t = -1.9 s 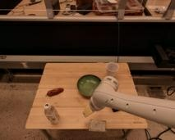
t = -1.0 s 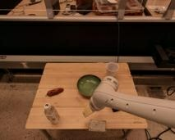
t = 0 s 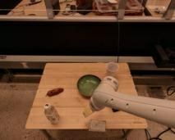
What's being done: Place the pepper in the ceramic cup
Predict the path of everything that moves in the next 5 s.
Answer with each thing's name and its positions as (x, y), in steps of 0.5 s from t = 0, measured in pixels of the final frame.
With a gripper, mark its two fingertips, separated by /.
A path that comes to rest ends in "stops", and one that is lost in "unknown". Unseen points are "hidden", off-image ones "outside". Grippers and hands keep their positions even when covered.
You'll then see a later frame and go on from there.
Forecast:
robot's right gripper: (102, 103)/(85, 114) (100, 100)/(84, 112) (83, 88)/(71, 105) (76, 89)/(66, 108) (78, 88)/(67, 106) (77, 88)/(66, 105) (72, 86)/(62, 103) (72, 82)/(62, 98) (71, 82)/(61, 98) (68, 83)/(58, 98) (65, 82)/(56, 97)

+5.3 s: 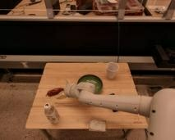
robot's right gripper: (65, 80)/(56, 95) (65, 80)/(55, 94) (64, 81)/(54, 95) (63, 82)/(54, 96) (61, 82)/(51, 96) (58, 85)/(52, 94) (57, 87)/(54, 92) (59, 87)/(55, 95) (62, 84)/(55, 99) (63, 83)/(56, 97) (62, 82)/(55, 96)

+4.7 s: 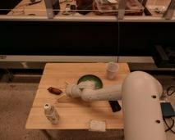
red pepper: (55, 91) (55, 91) (55, 91) (55, 91) (54, 90) (54, 91) (54, 91) (55, 88) (62, 83) (73, 81) (85, 82)
robot's right gripper: (63, 83)/(56, 97) (62, 82)/(54, 96) (62, 82)/(54, 96) (60, 84)/(54, 95) (58, 85)/(53, 96) (58, 86)/(54, 96) (57, 89)/(55, 94) (58, 87)/(56, 92) (65, 81)/(62, 86) (78, 81)/(75, 86) (89, 84)/(85, 88)

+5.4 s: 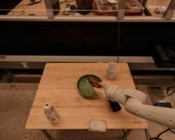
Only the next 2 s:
red pepper: (95, 83) (105, 81) (110, 75) (109, 68) (111, 64)
robot's right gripper: (99, 84)/(95, 88) (109, 83)/(105, 86) (113, 76)/(108, 79) (112, 70)/(107, 73) (114, 66)/(109, 69)

